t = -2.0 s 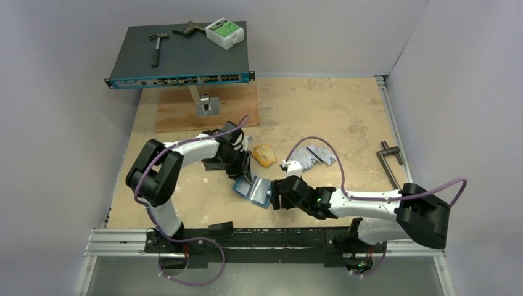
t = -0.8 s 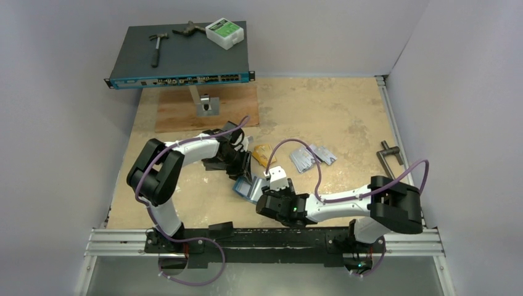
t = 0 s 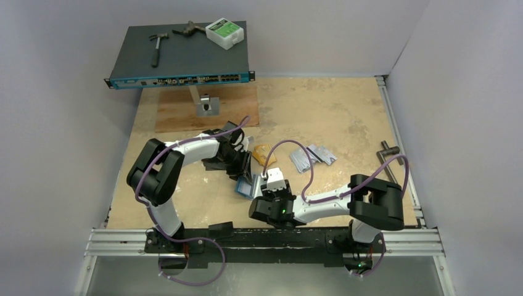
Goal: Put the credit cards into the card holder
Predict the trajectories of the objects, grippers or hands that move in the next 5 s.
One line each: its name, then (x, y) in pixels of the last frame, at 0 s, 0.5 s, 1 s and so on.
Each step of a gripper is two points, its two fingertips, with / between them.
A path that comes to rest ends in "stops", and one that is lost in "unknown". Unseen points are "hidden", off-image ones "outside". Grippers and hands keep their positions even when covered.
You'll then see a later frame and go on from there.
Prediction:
robot's left gripper: (248, 184)/(252, 183) (249, 184)/(253, 184) (249, 185)/(253, 184) (249, 184)/(253, 184) (257, 179)/(261, 180) (263, 184)/(268, 185) (267, 188)/(278, 191) (261, 186)/(269, 191) (245, 152)/(253, 168) (242, 149)/(242, 176) (244, 171)/(230, 195)
robot's right gripper: (273, 191)/(284, 189) (269, 187)/(278, 185) (282, 189)/(288, 189) (288, 193)/(291, 193) (289, 194)/(290, 194) (282, 194)/(283, 195) stops

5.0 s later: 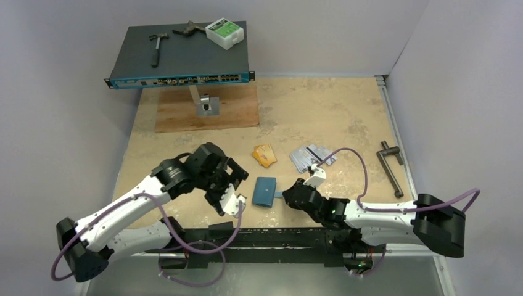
robot's left gripper: (246, 174)/(231, 197) (257, 191)/(252, 198) (261, 193)/(258, 197) (259, 200)/(256, 204) stops
robot's right gripper: (283, 192)/(286, 193) (284, 193)/(287, 193) (286, 193)/(289, 193) (285, 189)/(289, 190) (276, 185)/(285, 187) (277, 188)/(281, 188) (278, 187)/(281, 187) (280, 187)/(286, 188) (279, 187)/(284, 187) (280, 186)/(281, 186) (272, 187)/(273, 188)

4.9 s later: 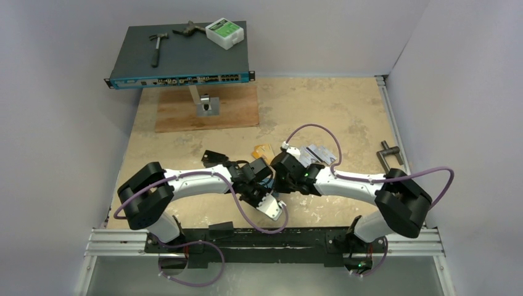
robot's left gripper: (259, 199)/(258, 201) (259, 198)/(258, 200) (259, 198)/(258, 200) (254, 190)/(251, 196) (259, 184)/(255, 190) (259, 188)/(255, 193) (263, 192)/(260, 194) stops
robot's right gripper: (272, 187)/(274, 187) (269, 186)/(270, 186) (267, 185)/(269, 185) (266, 182)/(268, 182) (266, 183)/(268, 183) (269, 183)/(270, 183) (273, 184)/(274, 184) (274, 182)/(281, 183) (273, 182)/(281, 182) stops

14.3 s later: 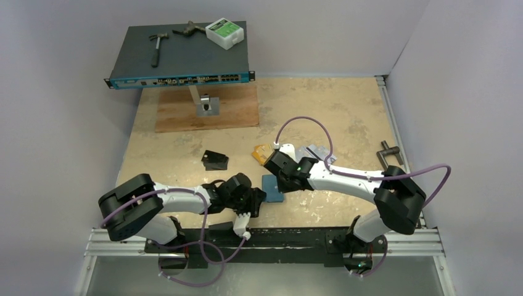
robot's left gripper: (265, 195)/(261, 196) (264, 195)/(260, 196) (264, 196)/(260, 197) (263, 196)/(260, 197) (263, 196)/(259, 196) (262, 196)/(258, 196) (261, 196)/(258, 196) (260, 195)/(256, 196) (244, 175)/(239, 180) (210, 151)/(213, 163) (181, 139)/(200, 154)
robot's right gripper: (284, 187)/(285, 186) (280, 187)/(281, 186) (274, 186)/(275, 186) (272, 185)/(273, 185) (270, 184)/(272, 184) (269, 183)/(270, 183) (268, 184)/(269, 184) (268, 186)/(269, 186) (266, 187)/(269, 186) (264, 183)/(285, 180) (270, 131)/(296, 130)

